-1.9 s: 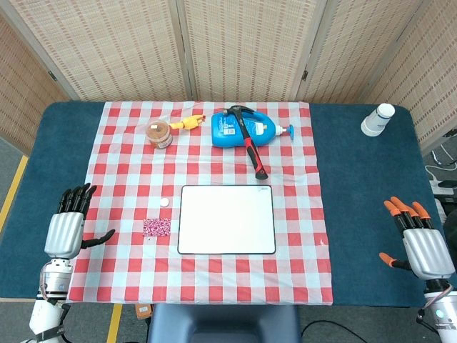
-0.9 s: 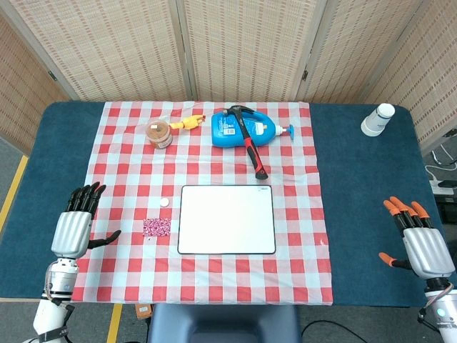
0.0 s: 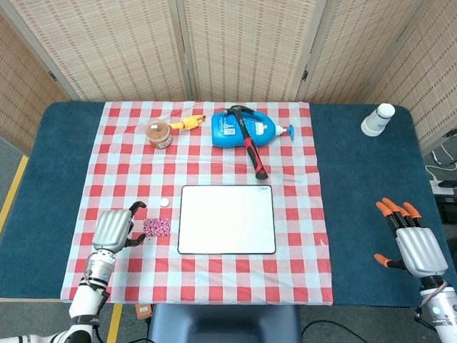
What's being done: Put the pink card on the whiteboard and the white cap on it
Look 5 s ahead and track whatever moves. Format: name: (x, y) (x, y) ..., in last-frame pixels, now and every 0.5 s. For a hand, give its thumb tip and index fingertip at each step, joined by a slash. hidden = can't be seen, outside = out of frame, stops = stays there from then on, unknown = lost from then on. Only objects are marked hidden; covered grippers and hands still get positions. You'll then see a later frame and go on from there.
pink patterned card: (157, 227) (157, 227) (157, 227) (157, 227) (157, 227) (157, 227) (157, 227) (158, 225) (175, 222) (203, 216) (215, 214)
left robot hand: (145, 235)/(146, 206) (156, 238)/(157, 208) (158, 239)/(160, 210) (158, 240)/(159, 213) (156, 241)/(157, 215) (155, 240)/(155, 217) (155, 239)/(154, 217) (154, 235)/(154, 215) (170, 231)/(171, 211) (199, 225)/(200, 205) (211, 222)/(211, 202)
right robot hand: (375, 255)/(377, 203) (376, 254)/(378, 202) (377, 254)/(379, 202) (377, 253)/(381, 201) (378, 253)/(381, 201) (378, 253)/(381, 201) (378, 253)/(381, 201) (378, 252)/(381, 200) (379, 252)/(382, 200) (380, 250)/(385, 198) (381, 249)/(386, 197)

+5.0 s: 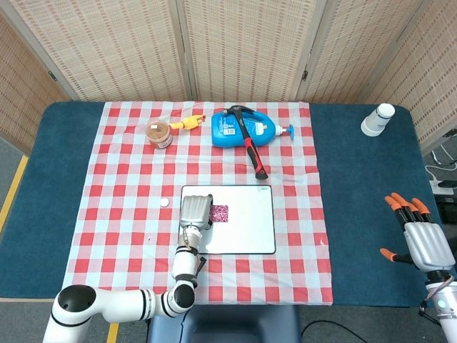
left robot hand: (211, 222)/(211, 202) (211, 224)/(211, 198) (186, 211)/(185, 192) (172, 209)/(171, 194) (170, 209)/(169, 196) (169, 209)/(167, 197) (168, 209)/(167, 197) (167, 208)/(166, 198) (176, 207)/(174, 195) (215, 216)/(215, 206) (226, 217)/(226, 207)

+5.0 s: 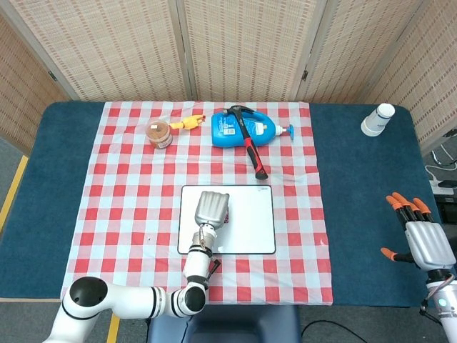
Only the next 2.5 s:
left robot hand: (226, 217)/(226, 207) (220, 217)/(220, 207) (216, 217)/(217, 208) (218, 218)/(219, 208) (218, 218)/(218, 200) (214, 216)/(214, 190)

